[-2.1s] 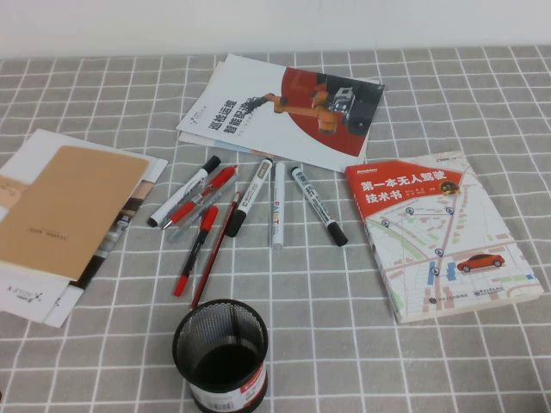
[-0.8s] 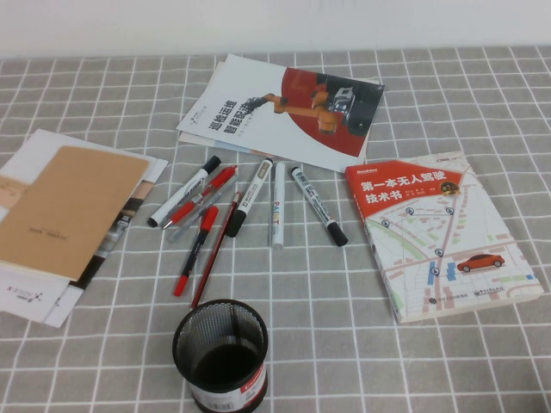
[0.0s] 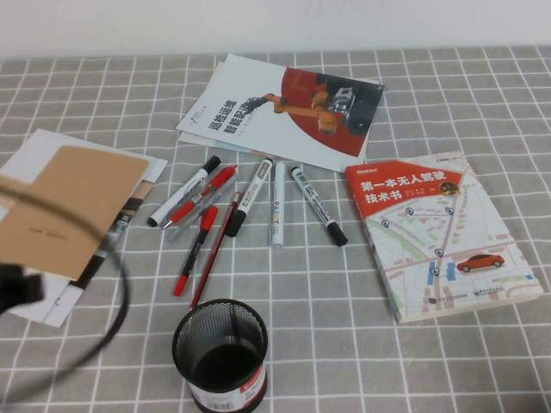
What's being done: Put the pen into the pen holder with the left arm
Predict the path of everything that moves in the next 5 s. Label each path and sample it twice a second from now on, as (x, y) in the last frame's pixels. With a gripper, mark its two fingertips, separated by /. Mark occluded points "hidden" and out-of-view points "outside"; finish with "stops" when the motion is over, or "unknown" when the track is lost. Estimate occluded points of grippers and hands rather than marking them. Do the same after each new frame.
white marker with black cap: (184, 191) (184, 191) (184, 191) (183, 190) (181, 189) (179, 188) (158, 114) (137, 106) (123, 168) (124, 193) (135, 194)
robot's left gripper: (11, 279)/(11, 279) (104, 204)/(104, 204) (184, 165)/(184, 165) (183, 165)/(197, 172) (169, 189)/(183, 197) (175, 193)/(181, 196) (164, 114)/(172, 117) (117, 111)/(127, 114) (118, 196)/(128, 199) (114, 202)/(124, 204) (120, 205)/(130, 207)

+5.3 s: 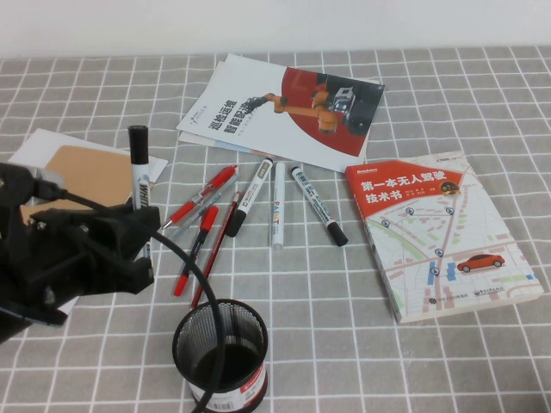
white marker with black cap: (141, 194) (128, 200) (106, 221) (166, 247) (226, 273) (240, 305) (228, 318) (215, 330) stops
robot's left gripper: (141, 213)/(151, 215) (126, 214)/(136, 217) (109, 233)/(120, 234) (179, 237)/(188, 242) (226, 281)/(234, 288) (239, 313)/(246, 320) (234, 311)/(250, 326) (226, 294)/(231, 298) (92, 270)/(92, 270) (15, 286)/(16, 286) (9, 292)/(9, 292)

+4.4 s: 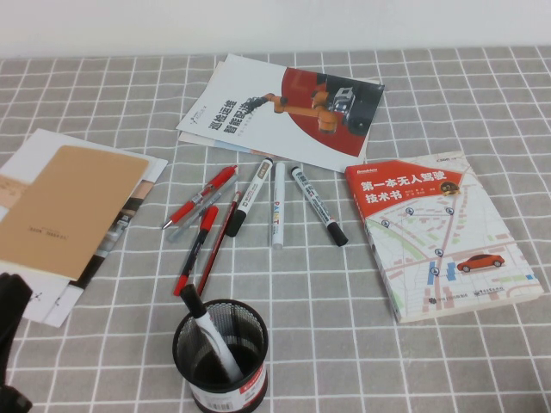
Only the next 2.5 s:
robot's left gripper: (17, 285)/(18, 285) (10, 288)/(10, 288) outside outside outside outside

